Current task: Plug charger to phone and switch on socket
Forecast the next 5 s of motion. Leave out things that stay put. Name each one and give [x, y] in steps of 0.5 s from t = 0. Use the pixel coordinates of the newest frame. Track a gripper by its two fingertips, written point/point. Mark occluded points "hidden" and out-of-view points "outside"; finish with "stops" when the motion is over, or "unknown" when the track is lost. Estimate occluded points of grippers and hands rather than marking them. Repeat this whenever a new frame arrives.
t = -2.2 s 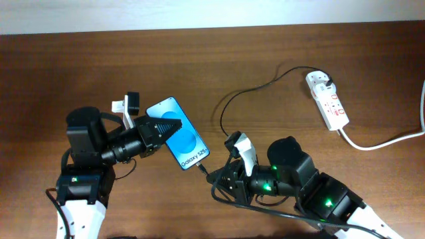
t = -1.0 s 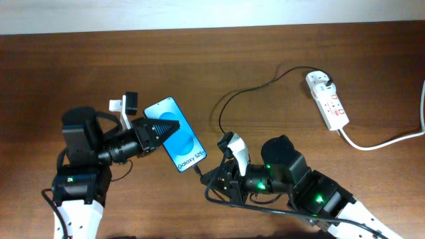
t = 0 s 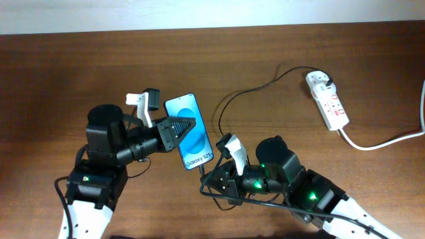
blue-screen Galaxy phone: [189, 131] [192, 135] [193, 136] [193, 130] [190, 131] [194, 125] [192, 127] [191, 129] [191, 129] [193, 127] [196, 128]
robot's left gripper: [195, 124]/[195, 124] [198, 129]/[198, 129] [199, 126]/[199, 126] [199, 120]/[199, 120] [196, 122]/[196, 122] [202, 114]/[202, 114] [194, 125]/[197, 123] [192, 126]/[198, 122] [187, 127]/[196, 123] [184, 123]/[195, 120] [184, 124]/[196, 120]
robot's right gripper: [201, 178]/[202, 177] [200, 182]/[200, 182] [202, 182]/[202, 182] [202, 180]/[208, 173] [214, 188]/[228, 172] [235, 209]/[250, 191] [236, 211]/[253, 193] [238, 215]/[256, 196] [241, 215]/[262, 196] stops

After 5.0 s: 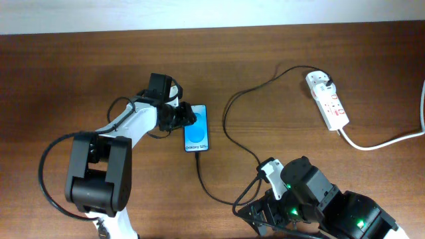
robot's left gripper: [184, 124]/[196, 120] [159, 127]/[183, 121] [106, 164]/[150, 163] [80, 189]/[127, 184] [79, 190]/[125, 185] [79, 190]/[125, 185] [79, 190]/[126, 185] [79, 189]/[126, 184] [79, 189]/[126, 184] [71, 198]/[118, 192] outside
robot's right gripper: [240, 214]/[266, 196] [258, 200]/[291, 198] [265, 188]/[274, 188] [298, 157]/[299, 157] [339, 128]/[339, 128] [343, 94]/[343, 94] [335, 94]/[335, 94] [334, 94]/[334, 94] [335, 99]/[335, 99] [371, 104]/[372, 105] [352, 112]/[352, 112]

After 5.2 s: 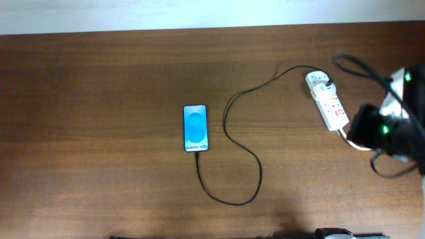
robot's left gripper: outside outside outside outside outside outside [93, 173]/[131, 166] [113, 167]/[147, 164] [119, 154]/[153, 155] [121, 147]/[157, 154] [121, 147]/[157, 154]
robot's right gripper: [354, 128]/[354, 128] [323, 171]/[362, 184] [307, 139]/[340, 137] [303, 141]/[334, 142] stops

